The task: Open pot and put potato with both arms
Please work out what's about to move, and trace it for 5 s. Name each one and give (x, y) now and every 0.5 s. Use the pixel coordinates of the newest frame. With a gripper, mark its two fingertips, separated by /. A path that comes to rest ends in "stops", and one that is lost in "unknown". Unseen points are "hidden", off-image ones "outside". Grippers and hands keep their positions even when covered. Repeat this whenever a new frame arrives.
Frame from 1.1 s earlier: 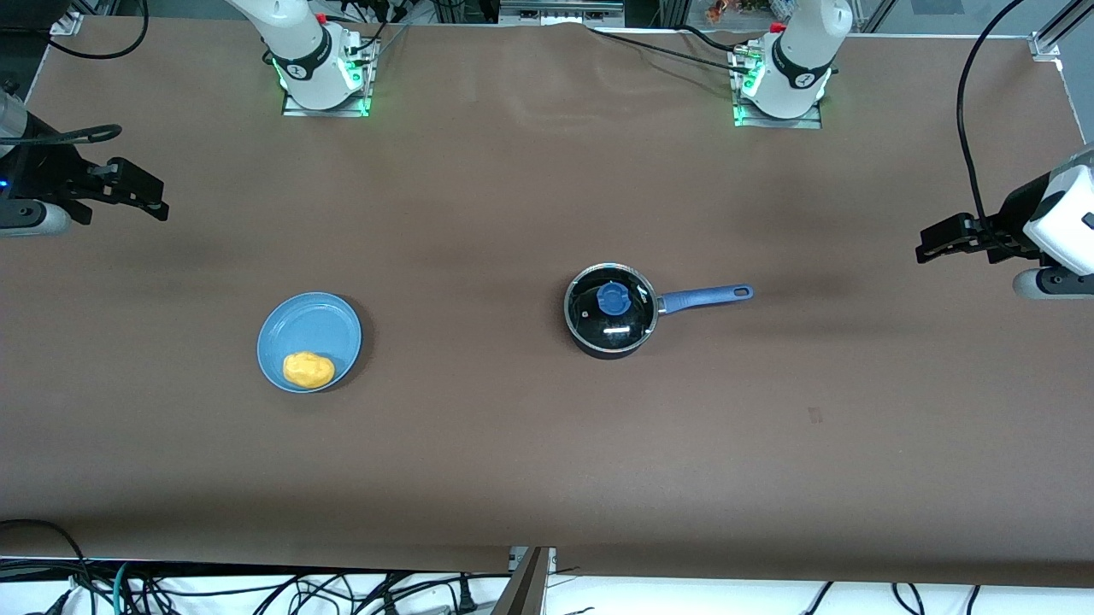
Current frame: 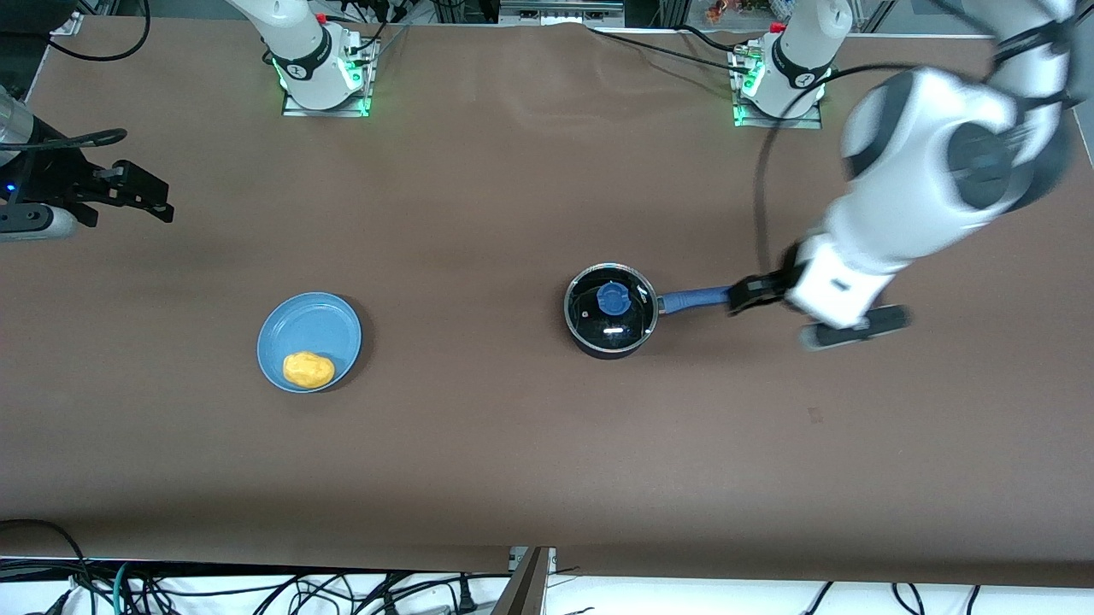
glass lid with blue knob: (610, 307) (610, 307) (610, 307) (610, 307) (610, 307) (610, 307) (614, 311) (622, 317) (753, 348) (866, 353) (896, 346)
yellow potato: (308, 369) (308, 369) (308, 369) (308, 369) (308, 369) (308, 369) (308, 369) (309, 369) (327, 366) (420, 346) (541, 321)
robot's left gripper: (731, 309)/(786, 297) (632, 337)/(682, 322) (613, 339)/(662, 326) (589, 310)/(636, 299) (587, 306)/(634, 295) (592, 305)/(628, 297) (596, 305)/(625, 299) (603, 310)/(634, 303) (736, 340)/(770, 341) (870, 345)/(904, 353) (894, 337)/(925, 344)
robot's right gripper: (99, 221)/(168, 217) (152, 267)/(212, 263) (197, 285)/(252, 279) (231, 327)/(281, 306) (277, 381)/(317, 346) (286, 387)/(319, 350) (282, 388)/(314, 351) (286, 384)/(316, 350) (308, 374)/(331, 351) (389, 345)/(419, 334) (536, 308)/(568, 313)

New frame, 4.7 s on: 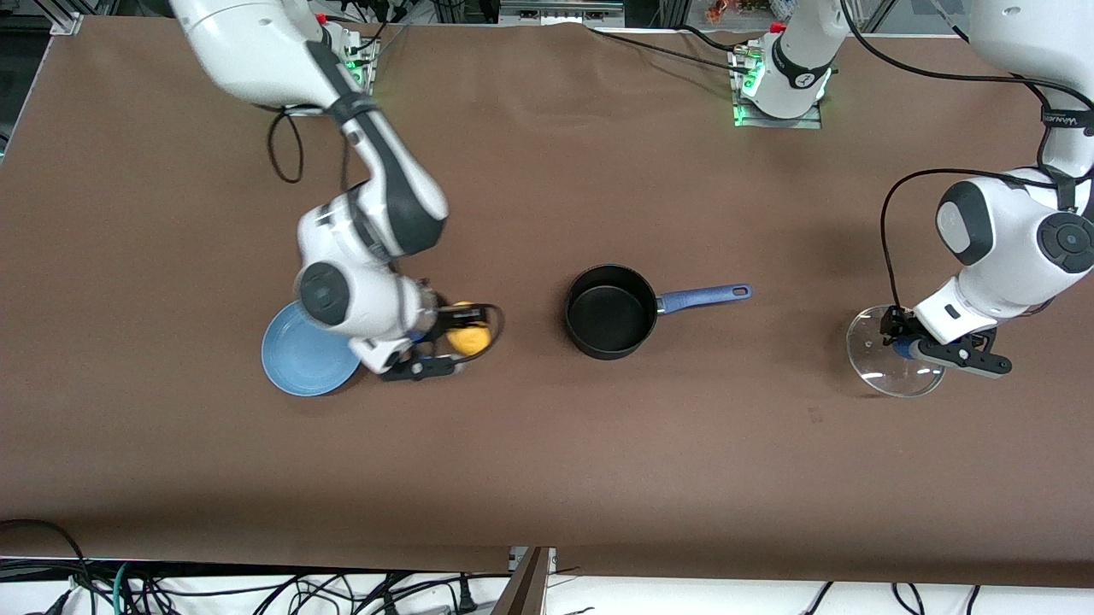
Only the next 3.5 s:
yellow potato: (467, 337) (581, 313) (600, 309) (605, 315) stops
robot's left gripper: (887, 342)/(920, 351) (892, 336)/(922, 343) (884, 334)/(918, 343) (909, 323)/(962, 331) (938, 272)/(1003, 276) (944, 251)/(1010, 251) (936, 253)/(1003, 253) (935, 255)/(1001, 255)
robot's right gripper: (445, 328)/(477, 323) (569, 295)/(599, 303) (578, 292)/(619, 305) (495, 317)/(543, 328) (347, 288)/(404, 299) (176, 191)/(235, 195) (138, 181)/(202, 180) (131, 183)/(197, 182)

